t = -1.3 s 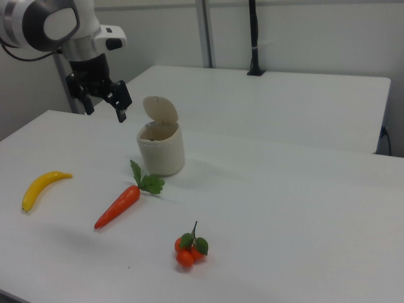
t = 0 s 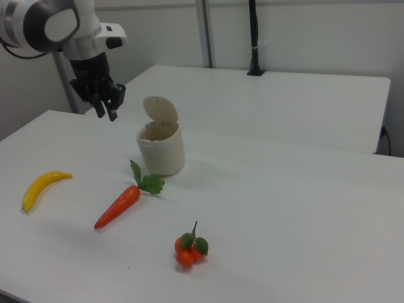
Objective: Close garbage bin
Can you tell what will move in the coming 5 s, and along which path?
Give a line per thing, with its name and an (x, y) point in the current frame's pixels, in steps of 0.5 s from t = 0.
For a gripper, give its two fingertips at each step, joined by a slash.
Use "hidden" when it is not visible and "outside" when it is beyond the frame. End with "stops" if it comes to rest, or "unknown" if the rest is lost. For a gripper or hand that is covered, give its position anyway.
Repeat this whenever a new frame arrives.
cream bin lid: (160, 110) (160, 110) (160, 110) (160, 110) (160, 110) (160, 110) (160, 110) (160, 111) (160, 112) (159, 119) (158, 125)
gripper: (116, 119)/(103, 115) (111, 116)/(111, 116) (118, 107)/(117, 107) (135, 89)/(135, 89) (153, 81)/(153, 81) (161, 78)/(161, 78) (162, 86)/(162, 86) (164, 91)/(163, 91) (163, 98)/(163, 98) (158, 112)/(158, 112) (154, 123)/(153, 123)

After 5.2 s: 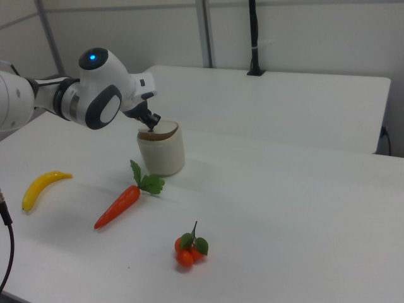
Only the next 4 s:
gripper: (153, 126)/(153, 126) (153, 132)/(153, 132) (153, 133)/(153, 133) (152, 132)/(152, 132) (136, 124)/(131, 122) (119, 118)/(93, 108) (97, 114)/(69, 104) (100, 118)/(73, 109) (122, 117)/(92, 112)

